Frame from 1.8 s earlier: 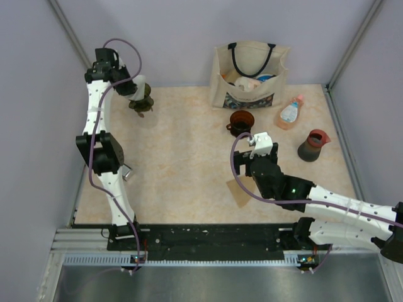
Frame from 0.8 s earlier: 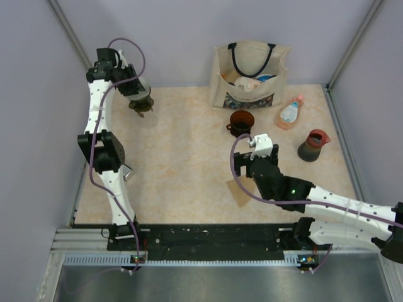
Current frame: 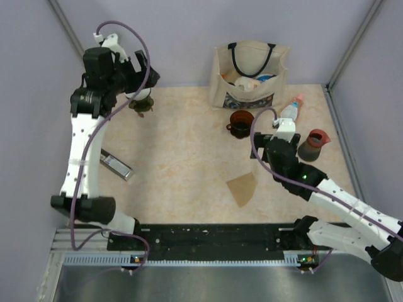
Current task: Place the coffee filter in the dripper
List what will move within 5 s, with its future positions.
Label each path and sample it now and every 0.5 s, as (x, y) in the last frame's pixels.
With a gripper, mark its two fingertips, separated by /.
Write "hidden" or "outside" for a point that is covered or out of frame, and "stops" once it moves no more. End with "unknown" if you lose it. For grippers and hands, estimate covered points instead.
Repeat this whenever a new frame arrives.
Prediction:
amber coffee dripper: (241, 123) (241, 123) (241, 123) (241, 123) (243, 123) (251, 124) (259, 126) (302, 119) hidden hidden (321, 128)
robot's left gripper: (133, 82)/(155, 76) (148, 151)/(166, 143) (153, 172)/(170, 161) (157, 180)/(173, 170) (160, 180)/(176, 171) (161, 180)/(177, 171) (162, 180)/(177, 171) (164, 176)/(179, 168) stops
robot's right gripper: (256, 142)/(281, 143) (297, 135)/(321, 146) (265, 134)/(285, 141) (214, 125)/(233, 133) (225, 122)/(239, 133) (243, 131)/(246, 134) (252, 137)/(254, 138) (296, 123)/(299, 124) (315, 139)/(317, 140) (313, 138)/(320, 142) (309, 135)/(331, 149)

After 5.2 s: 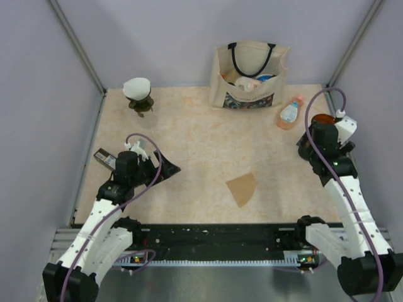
robot's right gripper: (308, 140)/(331, 153) (268, 157)/(290, 162) (253, 158)/(277, 159) (277, 125)/(301, 129) (285, 125)/(309, 128) (283, 126)/(307, 128) (295, 114)/(320, 121) (333, 123)/(348, 135) (335, 132)/(336, 134) (332, 133)/(338, 138) (334, 117)/(354, 134)

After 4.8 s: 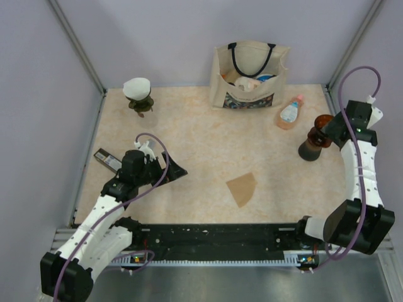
robot's left gripper: (171, 178)/(186, 172) (171, 173)/(186, 167) (177, 177)/(193, 170) (200, 188)/(215, 184) (221, 183)/(228, 181) (229, 183)/(233, 182) (231, 185)/(234, 184) stops
robot's right gripper: (329, 132)/(343, 145) (322, 115)/(345, 131) (264, 147)/(289, 148) (247, 177)/(270, 177) (245, 184)/(265, 191) (237, 180)/(253, 188) (236, 178)/(250, 187) (242, 182)/(256, 192) (248, 183)/(263, 193) (245, 182)/(258, 192) (243, 179)/(256, 189)

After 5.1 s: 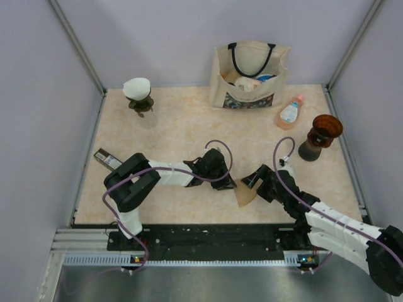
brown paper coffee filter: (246, 191) (246, 188) (244, 183) (232, 171) (224, 186) (223, 189) (221, 189) (220, 188) (222, 195) stops
robot's left gripper: (233, 187)/(236, 186) (234, 188)/(237, 187) (228, 191)/(236, 188) (185, 159)/(203, 156) (201, 180)/(218, 184) (206, 184)/(222, 188) (202, 182)/(220, 185) (211, 189)/(221, 190) (210, 167)/(211, 167) (204, 168)/(218, 175) (213, 183)/(223, 190)
robot's right gripper: (243, 179)/(255, 189) (240, 176)/(249, 182) (246, 178)/(246, 178) (233, 173)/(233, 173) (223, 188)/(223, 187) (223, 191)/(223, 191) (223, 193)/(223, 193) (223, 193)/(222, 193) (223, 197)/(223, 197) stops

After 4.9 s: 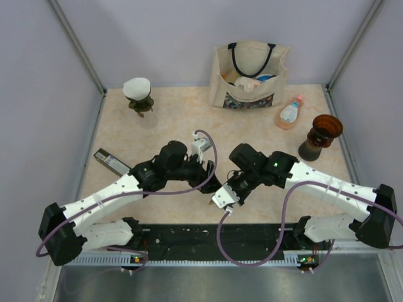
brown paper coffee filter: (221, 194) (221, 193) (223, 185) (220, 177) (218, 173) (212, 162) (212, 157) (213, 155) (215, 153) (218, 153) (237, 143)
robot's left gripper: (213, 181)/(223, 188) (214, 188)/(223, 194) (222, 196)/(226, 198) (220, 181)/(220, 181) (211, 174)/(211, 174) (201, 160)/(201, 160) (201, 152)/(201, 152) (202, 151)/(202, 151) (202, 150)/(202, 150) (204, 148)/(204, 148) (195, 152)/(217, 152)
robot's right gripper: (224, 196)/(224, 196) (224, 196)/(224, 196) (224, 192)/(224, 191) (224, 194)/(223, 194) (226, 187)/(225, 187) (224, 185)/(229, 158) (217, 152)/(240, 147) (213, 148)/(235, 147) (218, 146)/(237, 146) (216, 151)/(223, 150) (239, 144)/(239, 144)

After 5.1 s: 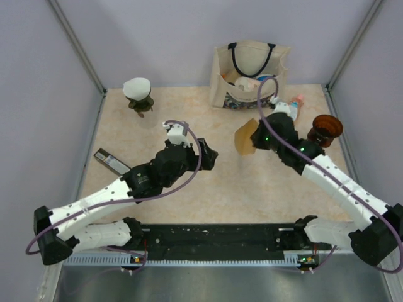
brown paper coffee filter: (247, 137) (332, 110) (331, 121) (330, 121) (329, 121) (328, 122) (328, 123) (328, 124) (327, 124) (328, 124) hidden
robot's left gripper: (194, 152)/(216, 152) (179, 149)/(199, 146) (180, 151)/(199, 147) (180, 151)/(198, 147) (180, 151)/(198, 147) (180, 151)/(198, 147) (179, 150)/(198, 147) (179, 150)/(198, 147) (179, 150)/(198, 147) (178, 151)/(197, 148) (151, 156)/(171, 149)
robot's right gripper: (251, 136)/(252, 136) (335, 113)/(336, 114) (332, 128)/(332, 128) (329, 128)/(335, 133) (347, 113)/(352, 117) (330, 121)/(332, 122) (324, 133)/(326, 134) (320, 136)/(322, 137) (321, 128)/(323, 129) (326, 116)/(332, 119) (297, 120)/(316, 126)

